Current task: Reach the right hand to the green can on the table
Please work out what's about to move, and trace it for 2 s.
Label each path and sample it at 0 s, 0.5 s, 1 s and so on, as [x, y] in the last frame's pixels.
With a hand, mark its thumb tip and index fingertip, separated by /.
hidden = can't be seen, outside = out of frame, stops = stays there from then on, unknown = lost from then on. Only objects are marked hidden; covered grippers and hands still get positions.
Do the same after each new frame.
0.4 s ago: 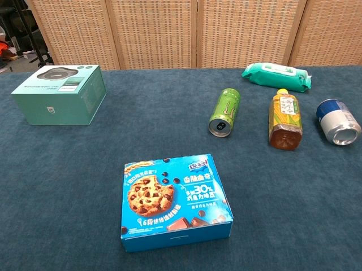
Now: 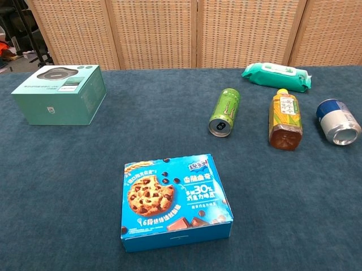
robot hand: outside outside [307, 67]/[265, 46] [268, 99]/[233, 78] [245, 118]/[213, 97]

